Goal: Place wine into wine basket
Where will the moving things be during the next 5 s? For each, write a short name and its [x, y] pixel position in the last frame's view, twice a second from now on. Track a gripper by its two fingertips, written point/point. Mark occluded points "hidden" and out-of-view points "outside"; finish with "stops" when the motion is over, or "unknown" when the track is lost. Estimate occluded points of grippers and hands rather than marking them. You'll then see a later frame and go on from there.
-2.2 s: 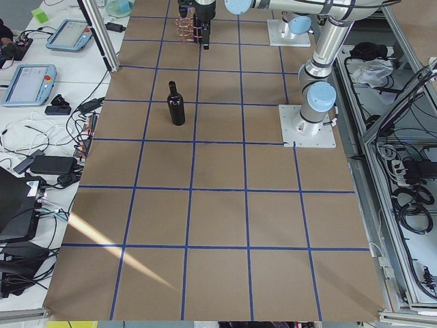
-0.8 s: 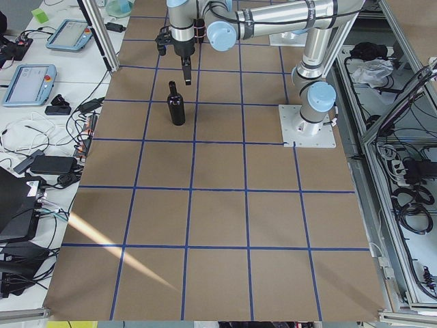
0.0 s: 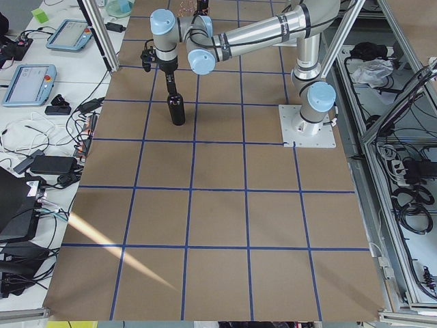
dark wine bottle: [176, 105] [179, 101] [182, 96] [193, 85] [207, 73] [217, 69] [226, 65] [229, 67] stops
robot's left gripper: [173, 93]/[172, 78] [175, 92]/[174, 86] [178, 89]/[178, 83] [189, 69]/[187, 64] [215, 59]/[211, 55] [230, 51]/[226, 47] [229, 51]/[225, 47] [231, 54]/[222, 44] [226, 50]/[216, 38] [222, 46]/[214, 34] [218, 49]/[217, 35]

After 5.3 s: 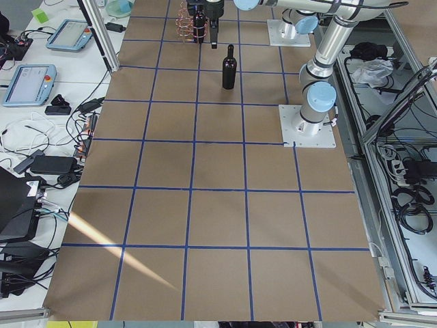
dark wine bottle: [229, 69] [229, 69] [229, 69] [229, 69] [229, 69] [229, 69] [229, 69] [229, 69] [229, 69] [227, 61] [224, 50]
robot's right gripper: outside [219, 14]/[221, 4] [220, 29]/[223, 19] [224, 40]/[226, 30] [228, 47]/[230, 36] [229, 52]/[231, 41] [229, 53]/[231, 42] [229, 54]/[231, 44] [229, 54]/[230, 49] [229, 53]/[229, 49] [226, 48]/[227, 44]

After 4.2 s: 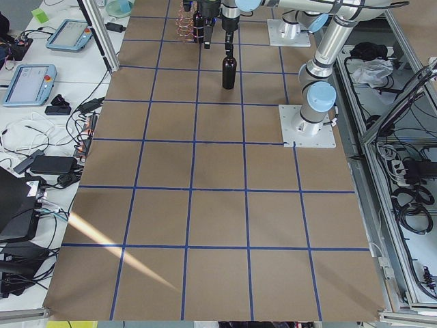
dark wine bottle: [229, 69] [226, 58] [223, 47] [219, 36] [211, 27] [204, 18] [199, 17] [197, 19] stops
robot's right gripper: [229, 54]/[230, 50] [228, 53]/[229, 49] [225, 42]/[226, 39] [221, 11]/[221, 7] outside outside outside outside outside outside outside

